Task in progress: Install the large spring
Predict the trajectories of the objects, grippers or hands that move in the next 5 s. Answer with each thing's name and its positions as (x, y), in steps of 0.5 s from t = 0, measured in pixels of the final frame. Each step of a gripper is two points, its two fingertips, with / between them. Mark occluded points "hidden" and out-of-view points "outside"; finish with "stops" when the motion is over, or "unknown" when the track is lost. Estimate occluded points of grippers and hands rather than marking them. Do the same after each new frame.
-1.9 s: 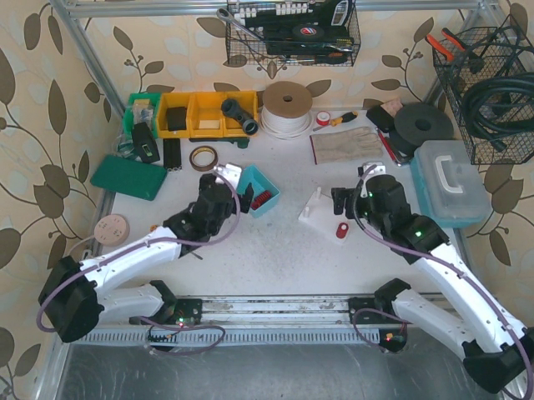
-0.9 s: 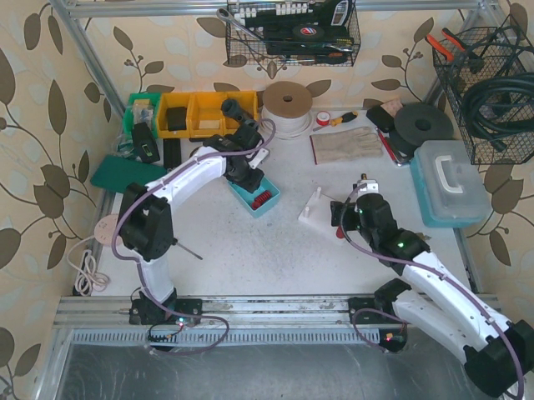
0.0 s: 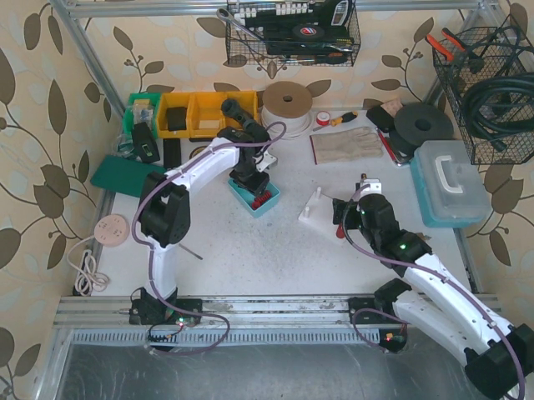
robot's left gripper: (252, 190)/(263, 197) (239, 172)/(252, 177) (206, 174)/(218, 173) (218, 176)/(226, 173) (225, 183)/(232, 179) (224, 178)/(229, 173) (226, 179)/(231, 174) (228, 183)/(232, 178) (229, 186)/(233, 182) stops
robot's right gripper: (335, 200)/(366, 200) (322, 197)/(353, 194) (292, 189)/(311, 184) (261, 187)/(276, 181) (252, 198)/(266, 193) (252, 199)/(260, 196) (257, 201)/(263, 198) (255, 205)/(261, 202) (257, 205)/(260, 204) (257, 200)/(258, 200) (254, 200)/(262, 197)

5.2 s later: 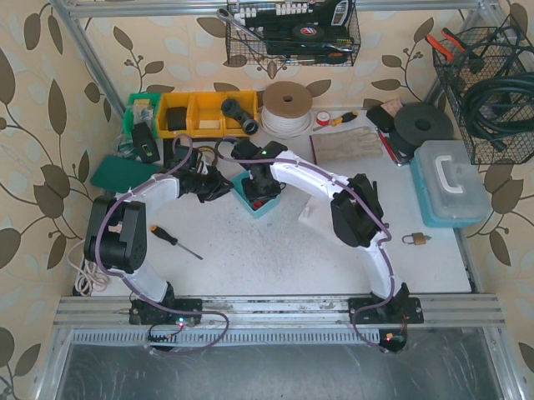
large red spring: (263, 199) (261, 202) (261, 207) (262, 206) (262, 206) (262, 207) (261, 208) (262, 205) (273, 194) (296, 181) (321, 183)
robot's left gripper: (229, 190)/(233, 185) (229, 190)/(233, 186) (230, 191)/(233, 187) (231, 190)/(234, 187) (232, 190)/(235, 187) (232, 189)/(235, 186) (233, 189)/(235, 186) (232, 188)/(235, 185) (229, 179)/(238, 169) (215, 182)/(233, 167) (212, 189)/(232, 176)
robot's right gripper: (253, 200)/(264, 198) (252, 204)/(265, 203) (256, 208)/(265, 208) (250, 198)/(260, 198) (255, 208)/(268, 207) (255, 212)/(267, 210) (257, 212)/(265, 211) (256, 205)/(265, 204) (257, 191)/(265, 190) (296, 177)/(305, 178) (316, 180)/(324, 181)

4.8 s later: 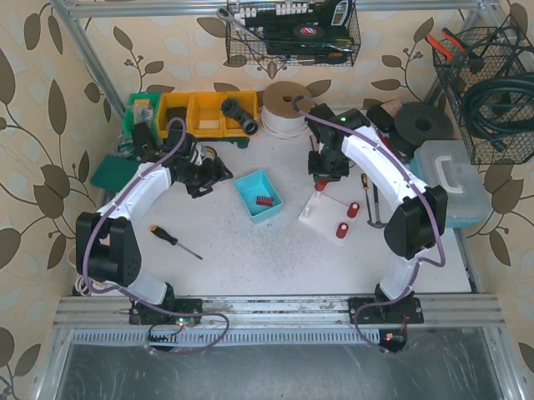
robot's left gripper: (212, 189)/(232, 176) (212, 189)/(232, 177) (212, 190)/(231, 178) (214, 192)/(235, 179) (236, 173)/(254, 175) (262, 185)/(265, 193) (262, 192)/(263, 203) (260, 194)/(261, 206) (261, 195)/(262, 204) (262, 198)/(262, 208) (260, 196)/(261, 203)
robot's right gripper: (316, 180)/(326, 181) (314, 178)/(323, 179) (316, 183)/(325, 184) (314, 186)/(322, 187) (315, 179)/(335, 180) (338, 190)/(372, 194) (348, 205)/(382, 209) (349, 208)/(383, 211) stops

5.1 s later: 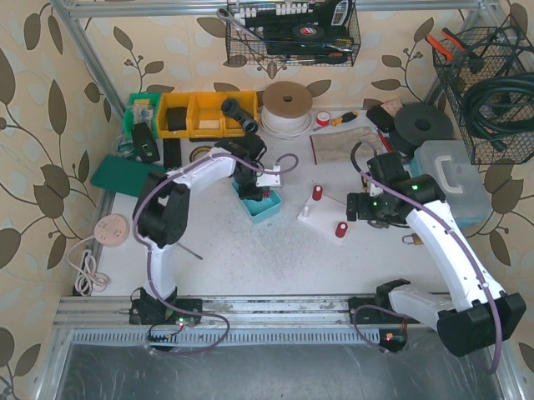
large red spring: (262, 193) (261, 172) (294, 179) (301, 181) (309, 187) (305, 198) hidden hidden hidden (305, 212) (305, 212)
robot's left gripper: (260, 193)/(260, 200) (258, 169)/(262, 177) (291, 179)/(294, 187) (297, 183)/(301, 192) (276, 178)/(290, 199) (210, 181)/(236, 186) (194, 189)/(224, 191) (197, 187)/(226, 190) (198, 187)/(227, 190) (195, 175)/(225, 180) (158, 164)/(190, 165)
robot's right gripper: (348, 212)/(383, 214) (322, 186)/(343, 190) (298, 171)/(312, 177) (294, 180)/(300, 182) (306, 181)/(312, 182) (301, 196)/(308, 195) (304, 204)/(311, 202) (302, 205)/(309, 203) (300, 210)/(310, 207) (300, 191)/(332, 184) (352, 177)/(385, 169)

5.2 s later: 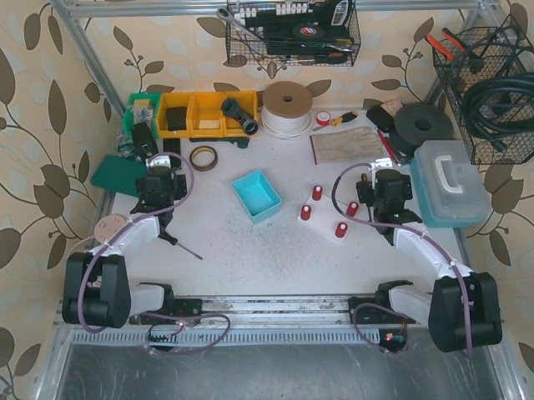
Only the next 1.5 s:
robot's left gripper: (147, 180)/(177, 177) (143, 186)/(172, 182) (149, 194)/(178, 191) (154, 193)/(182, 191)
robot's right gripper: (366, 181)/(400, 177) (365, 177)/(397, 177) (359, 181)/(389, 180) (359, 179)/(390, 178)

